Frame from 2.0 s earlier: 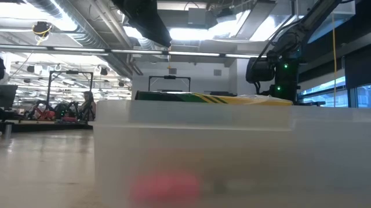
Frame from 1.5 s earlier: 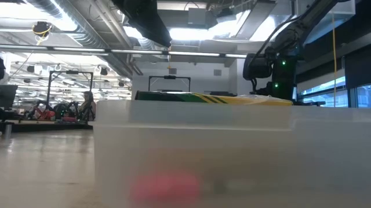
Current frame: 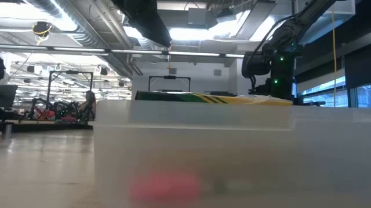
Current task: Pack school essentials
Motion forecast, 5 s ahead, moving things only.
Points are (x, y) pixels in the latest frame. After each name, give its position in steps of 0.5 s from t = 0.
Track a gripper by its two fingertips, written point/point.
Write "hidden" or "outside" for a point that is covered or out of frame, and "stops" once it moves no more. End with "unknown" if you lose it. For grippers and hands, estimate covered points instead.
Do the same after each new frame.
robot's left gripper: (170, 45)/(171, 40) (170, 45)/(171, 40) (170, 45)/(171, 40) (170, 45)/(171, 40) (170, 45)/(171, 40) (170, 45)/(171, 40) (170, 45)/(171, 40) (170, 45)/(171, 40) (170, 46)/(171, 40) (170, 45)/(171, 40) (163, 29)/(158, 18)
robot's right gripper: (270, 133)/(283, 130) (269, 141)/(284, 138) (267, 137)/(283, 132) (270, 139)/(286, 135) (269, 139)/(286, 136) (268, 139)/(285, 138) (267, 139)/(284, 138) (268, 139)/(283, 138) (265, 135)/(279, 135) (254, 112)/(264, 113) (271, 77)/(273, 87)

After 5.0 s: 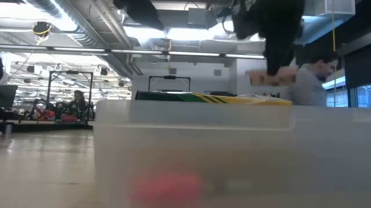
pale pink block with brown spots: (272, 76) (292, 77) (312, 78) hidden hidden hidden hidden hidden hidden hidden hidden
robot's left gripper: (163, 29)/(158, 18) (151, 4)/outside outside stops
robot's right gripper: (271, 77)/(273, 87) (311, 26)/(292, 61) (352, 57)/(299, 91) outside/(311, 131) outside/(318, 145) outside/(318, 145) outside/(317, 145) outside/(315, 145) outside/(306, 143) (353, 21)/(282, 81) (260, 8)/(243, 35)

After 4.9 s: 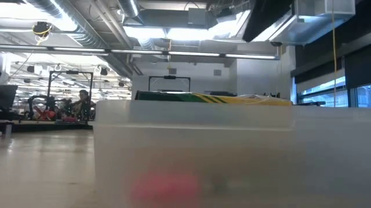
robot's left gripper: outside outside (83, 44)/(73, 17) (64, 53)/(53, 37) (72, 52)/(61, 36) (74, 52)/(64, 37) (56, 61)/(32, 54) (23, 80)/outside outside outside outside
robot's right gripper: (267, 15)/(247, 41) (234, 11)/(228, 35) (226, 24)/(221, 40) (225, 23)/(221, 40) (225, 23)/(221, 40) (225, 24)/(221, 41) (225, 24)/(221, 41) (225, 24)/(221, 41) (223, 22)/(220, 39) (219, 18)/(217, 37) (219, 18)/(217, 37)

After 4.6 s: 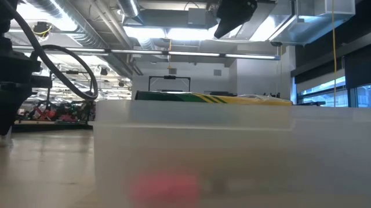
translucent plastic pencil box: (235, 157) (235, 157) (235, 157) (235, 157) (235, 157) (235, 157) (235, 157) (235, 157) (235, 157) (235, 157) (219, 155)
green and yellow crayon box: (213, 120) (213, 120) (213, 120) (213, 120) (213, 120) (213, 120) (213, 120) (213, 120) (213, 120) (213, 120) (194, 120)
bright pink eraser: (165, 190) (165, 190) (165, 190) (165, 190) (165, 190) (165, 190) (165, 190) (165, 190) (165, 190) (165, 190) (134, 191)
pale pink pen: hidden hidden hidden hidden hidden (24, 116) (89, 55) (118, 29) (123, 27) (128, 25) (129, 25)
robot's left gripper: outside outside (0, 143)/outside outside outside (46, 113)/(40, 113) (136, 10)/(133, 6) outside outside stops
robot's right gripper: (219, 18)/(217, 37) (219, 18)/(217, 37) (219, 18)/(217, 37) (218, 18)/(217, 37) (217, 14)/(217, 33) (233, 3)/(229, 23) (244, 8)/(237, 25) (268, 24)/(257, 37) (353, 40)/(305, 75) outside outside

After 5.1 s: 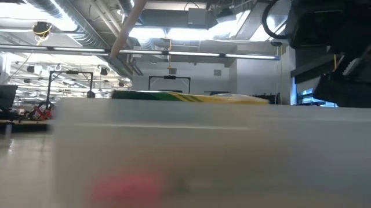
translucent plastic pencil box: (214, 155) (209, 154) (204, 153) (204, 153) (204, 153) (204, 153) (204, 153) (204, 153) (221, 149) (236, 144) (228, 138)
green and yellow crayon box: (190, 120) (178, 119) (169, 119) (169, 119) (169, 119) (169, 119) (169, 119) (169, 119) (175, 119) (181, 119) (178, 120)
bright pink eraser: (126, 192) (117, 191) (109, 190) (109, 190) (109, 190) (109, 190) (109, 190) (109, 190) (132, 181) (157, 166) (159, 154)
pale pink pen: (129, 25) hidden hidden (136, 48) (163, 66) (214, 131) (255, 183) (255, 183) (261, 174) (261, 162) (247, 152)
robot's left gripper: outside outside outside outside outside outside (178, 48)/(177, 37) (157, 104)/(157, 101) (146, 123)/(145, 122) (147, 128)/(147, 128) (153, 125)/(154, 127)
robot's right gripper: outside/(361, 132) outside/(315, 123) outside/(322, 65) outside/(312, 56) outside/(312, 56) outside/(312, 57) (310, 19)/(271, 60) (254, 89)/(233, 108) (234, 123)/(220, 132) (222, 125)/(215, 130) (217, 126)/(214, 129)

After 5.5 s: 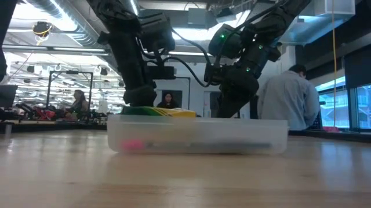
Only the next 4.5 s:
translucent plastic pencil box: (197, 135) (190, 134) (190, 134) (190, 134) (191, 134) (192, 134) (184, 134) (181, 135) (175, 135) (172, 135)
green and yellow crayon box: (159, 120) (155, 121) (155, 121) (155, 121) (156, 121) (156, 121) (150, 121) (146, 121) (140, 121) (135, 120)
bright pink eraser: (133, 145) (128, 143) (128, 143) (128, 143) (129, 143) (129, 143) (118, 143) (111, 144) (101, 144) (92, 145)
pale pink pen: (209, 146) (201, 144) (201, 144) (201, 144) (201, 144) (202, 144) (192, 145) (189, 146) (183, 146) (179, 147)
robot's left gripper: (155, 123)/(155, 125) (159, 114)/(159, 116) (130, 95)/(133, 93) (118, 105)/(122, 104) (111, 130)/(115, 131) (133, 128)/(137, 129) (134, 128)/(138, 128) (135, 126)/(138, 126) (135, 123)/(138, 124) (136, 118)/(138, 121)
robot's right gripper: (216, 126)/(214, 128) (217, 105)/(214, 109) (235, 92)/(236, 94) (245, 117)/(247, 115) (237, 128)/(240, 125) (229, 138)/(233, 136) (226, 136)/(228, 136) (227, 136)/(226, 134) (226, 136)/(222, 133) (226, 133)/(220, 130)

